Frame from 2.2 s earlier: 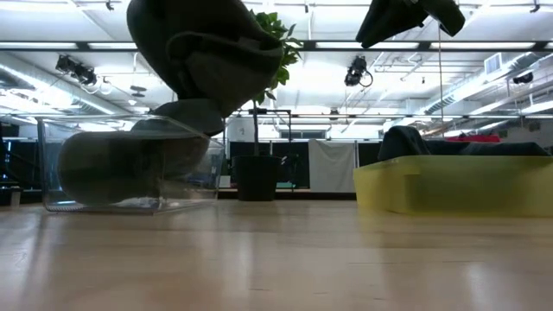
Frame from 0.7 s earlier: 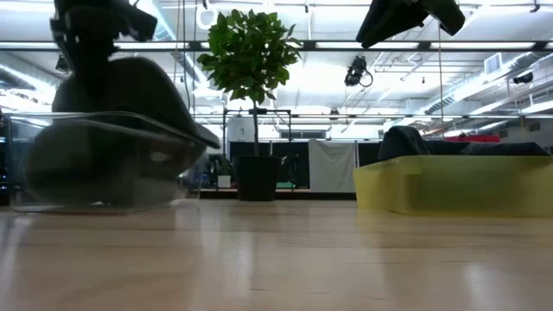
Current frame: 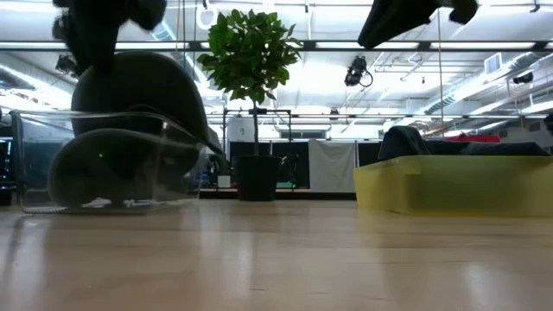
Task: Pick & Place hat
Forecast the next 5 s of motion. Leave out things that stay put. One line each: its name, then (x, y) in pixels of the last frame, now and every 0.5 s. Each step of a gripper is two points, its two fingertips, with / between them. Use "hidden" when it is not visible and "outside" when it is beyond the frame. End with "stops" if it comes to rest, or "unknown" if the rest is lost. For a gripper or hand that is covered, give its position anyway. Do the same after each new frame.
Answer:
gray baseball cap: (143, 112) (143, 115) (143, 115) (143, 115) (140, 117) (129, 119) (118, 122) (108, 124) (96, 128) (65, 133) (48, 132)
gray baseball cap: (121, 168) (121, 168) (121, 168) (121, 168) (121, 168) (115, 169) (110, 169) (105, 170) (96, 170) (62, 171) (50, 169)
clear plastic bin: (109, 162) (109, 162) (109, 162) (109, 162) (109, 162) (104, 162) (100, 162) (96, 162) (90, 162) (67, 162) (58, 159)
robot's left gripper: (103, 86)/(111, 78) (143, 24)/(149, 18) (147, 40)/(147, 40) (164, 68)/(164, 68) (143, 109)/(143, 109) (130, 114)/(130, 114) (142, 105)/(142, 105) (181, 88)/(181, 88) (152, 114)/(152, 114) (124, 118)/(124, 118) (56, 112)/(56, 112)
robot's right gripper: (366, 47)/(361, 44) (369, 46)/(364, 45) (306, 58)/(306, 58) (250, 133)/(250, 133) (210, 158)/(210, 158) (183, 104)/(183, 104) (191, 134)/(191, 134) (186, 126)/(186, 126) (184, 124)/(184, 124) (188, 130)/(188, 130) (194, 139)/(194, 139)

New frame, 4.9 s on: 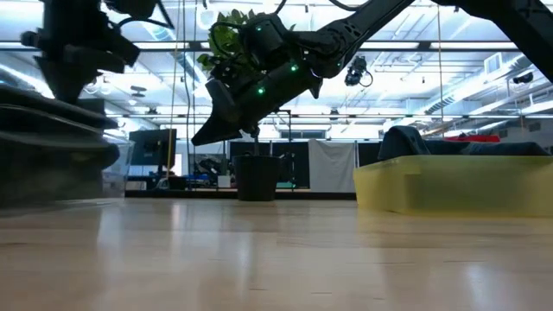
gray baseball cap: (48, 132) (48, 137) (49, 151) (53, 159) (63, 158) (83, 159) (103, 161) stops
gray baseball cap: (50, 169) (49, 172) (48, 178) (50, 181) (58, 181) (76, 181) (95, 181) stops
clear plastic bin: (59, 159) (58, 159) (59, 160) (63, 160) (72, 160) (86, 160) (98, 160) stops
robot's left gripper: (69, 113)/(69, 113) (66, 114)/(66, 114) (53, 161)/(53, 161) (79, 151)/(79, 151) (92, 150)/(92, 150) (161, 145)/(161, 145) (193, 140)/(194, 140) outside (141, 4)/(141, 4) (157, 2)/(157, 2) (135, 4)/(135, 4)
robot's right gripper: (194, 139)/(194, 139) (194, 139)/(194, 139) (200, 129)/(200, 129) (225, 82)/(225, 82) (286, 1)/(286, 1) outside outside outside outside outside outside

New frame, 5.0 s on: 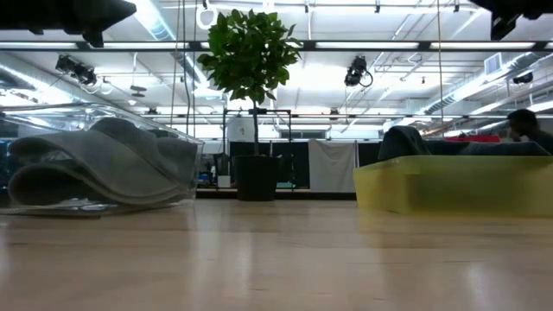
robot's left gripper: (135, 5)/(135, 5) (139, 32)/(139, 32) (140, 42)/(140, 42) (142, 68)/(141, 68) stops
robot's right gripper: outside (436, 41)/(436, 42) (432, 57)/(432, 58) (431, 72)/(431, 72) stops

